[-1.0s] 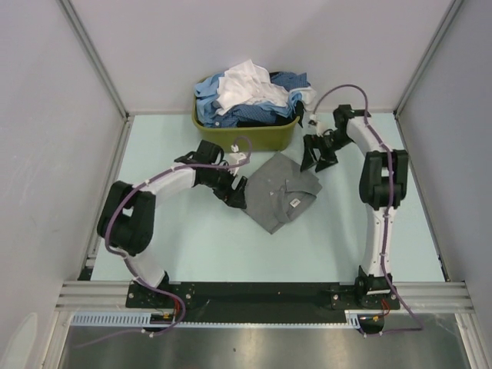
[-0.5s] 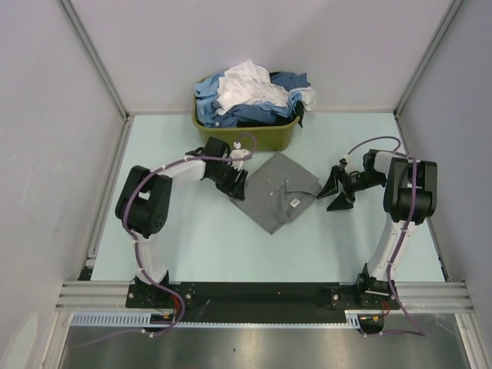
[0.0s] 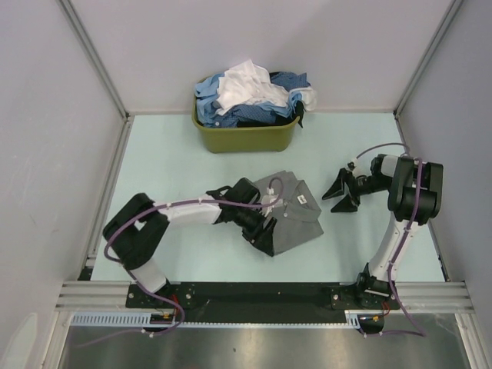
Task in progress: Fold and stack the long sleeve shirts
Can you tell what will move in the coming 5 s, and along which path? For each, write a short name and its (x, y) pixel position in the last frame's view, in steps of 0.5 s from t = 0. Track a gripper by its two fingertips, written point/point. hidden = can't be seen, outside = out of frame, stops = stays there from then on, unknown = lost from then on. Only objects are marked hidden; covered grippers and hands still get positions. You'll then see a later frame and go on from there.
robot's left gripper: (266, 246)/(273, 253) (238, 193)/(250, 198) (245, 194)/(250, 196) (240, 226)/(249, 228) (239, 223)/(248, 224) (243, 225)/(244, 225) (236, 216)/(245, 216) (219, 208)/(231, 205) (213, 211)/(227, 205) (217, 212)/(229, 204) (228, 212)/(239, 203)
robot's right gripper: (323, 198)/(331, 210) (309, 216)/(315, 222) (314, 208)/(314, 208) (316, 182)/(324, 184) (314, 224)/(319, 230) (308, 231)/(308, 231) (317, 210)/(323, 213) (276, 195)/(279, 190) (240, 228)/(242, 223) (240, 232)/(240, 229) (245, 219)/(245, 219)

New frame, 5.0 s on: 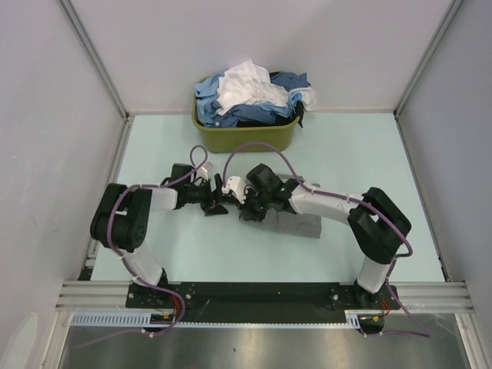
folded gray shirt: (281, 206) (281, 206) (255, 204) (216, 193) (175, 166) (164, 154) (160, 146) (162, 147) (159, 151) stops
robot's left gripper: (228, 212)/(239, 203) (246, 211)/(255, 201) (250, 209)/(250, 209) (187, 198)/(187, 198) (149, 163)/(149, 163) (136, 151)/(136, 151) (140, 139)/(140, 139) (138, 151)/(138, 151) (117, 134)/(140, 131) (181, 114)/(204, 125) (192, 191)/(213, 199)
robot's right gripper: (245, 219)/(245, 219) (245, 220)/(245, 220) (243, 224)/(245, 218) (268, 205)/(282, 189) (276, 205)/(290, 190) (281, 202)/(296, 187) (287, 204)/(301, 189) (288, 203)/(303, 187) (299, 188)/(316, 175) (334, 150)/(356, 146) (329, 193)/(349, 193)

